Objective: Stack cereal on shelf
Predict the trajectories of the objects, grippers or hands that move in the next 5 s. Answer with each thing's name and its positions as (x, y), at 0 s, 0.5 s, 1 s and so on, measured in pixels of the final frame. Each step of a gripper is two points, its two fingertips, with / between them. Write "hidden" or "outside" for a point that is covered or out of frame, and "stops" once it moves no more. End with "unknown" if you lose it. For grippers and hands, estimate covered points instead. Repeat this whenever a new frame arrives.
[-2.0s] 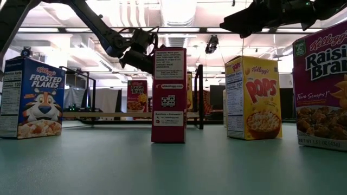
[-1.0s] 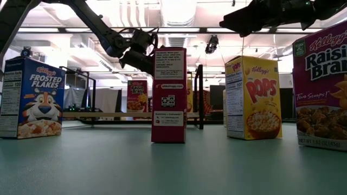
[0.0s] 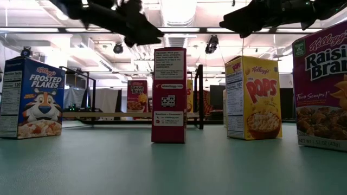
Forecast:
blue Frosted Flakes box: (33, 98) (33, 98) (33, 98) (33, 98) (33, 98) (33, 98) (33, 98) (33, 98) (33, 98) (34, 99) (49, 89)
robot's left gripper: (159, 41)/(161, 35) (142, 46)/(140, 36) (142, 55)/(141, 45) (140, 61)/(140, 51) (112, 75)/(120, 65) (60, 60)/(77, 56) (30, 57)/(51, 54) (27, 61)/(45, 61) (27, 64)/(46, 64) (26, 88)/(46, 87) (23, 87)/(36, 86)
robot's right gripper: (223, 18)/(219, 24) (222, 17)/(219, 23) (220, 21)/(218, 28) (220, 22)/(218, 29) (220, 22)/(218, 29) (221, 28)/(219, 34) (221, 26)/(219, 33) (223, 28)/(220, 35) stops

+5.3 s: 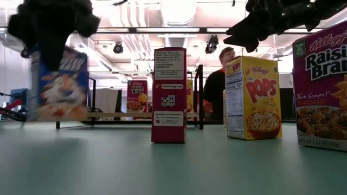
blue Frosted Flakes box: (58, 83) (84, 74) (105, 68) (108, 76) (108, 83) (108, 87) (107, 92) (105, 95) stops
robot's left gripper: (49, 71)/(55, 67) (101, 52)/(104, 50) (99, 61)/(100, 64) (106, 70)/(105, 72) (107, 76)/(104, 77) (102, 84)/(99, 85) (105, 86)/(102, 88) (102, 91)/(99, 92) (102, 88)/(98, 90) (107, 82)/(103, 84) (114, 73)/(114, 73)
robot's right gripper: (225, 33)/(223, 41) (233, 28)/(227, 38) (234, 23)/(228, 34) stops

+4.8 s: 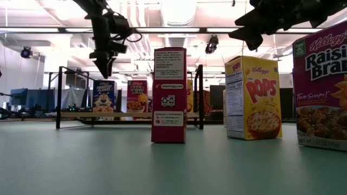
robot's left gripper: (110, 75)/(106, 77) (126, 75)/(126, 73) (129, 85)/(129, 85) (139, 65)/(140, 66) (134, 84)/(134, 84) (133, 87)/(133, 87) (127, 88)/(128, 88) (127, 88)/(127, 88) (132, 71)/(132, 71) (133, 63)/(133, 63) (140, 61)/(140, 61)

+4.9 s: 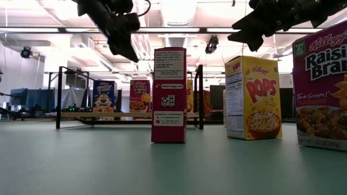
robot's left gripper: (137, 62)/(137, 61) (142, 71)/(142, 71) (132, 89)/(132, 89) (137, 91)/(138, 91) (147, 85)/(147, 85) (150, 82)/(151, 82) (142, 92)/(142, 92) (144, 94)/(144, 94) (148, 60)/(148, 60) (142, 73)/(141, 75) (141, 83)/(140, 84)

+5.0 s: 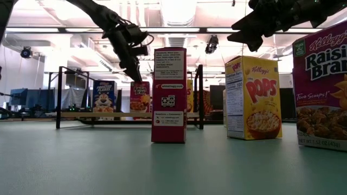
robot's left gripper: (141, 83)/(140, 84) (142, 86)/(140, 87) (142, 89)/(141, 89) (142, 88)/(140, 89) (141, 88)/(141, 89) (141, 88)/(140, 88) (143, 88)/(141, 88) (143, 88)/(141, 88) (141, 73)/(139, 73) (145, 54)/(143, 50) (132, 45)/(132, 41)
robot's right gripper: (231, 28)/(227, 38) (231, 28)/(227, 38) (231, 28)/(227, 38) (231, 28)/(227, 38) (231, 28)/(227, 38) (231, 28)/(227, 38) (231, 28)/(227, 38) (231, 28)/(227, 38) (231, 28)/(227, 38) (219, 36)/(218, 41) (194, 43)/(194, 43)

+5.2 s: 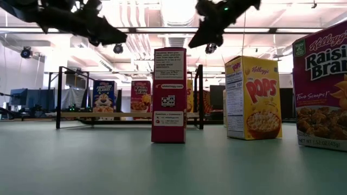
robot's right gripper: (188, 48)/(188, 48) (178, 57)/(178, 57) (177, 71)/(178, 71) (180, 80)/(181, 81) (179, 89)/(181, 90) (178, 88)/(180, 90) (177, 87)/(179, 89) (176, 84)/(179, 86) (158, 71)/(163, 72) (144, 75)/(149, 75) (140, 90)/(145, 90)

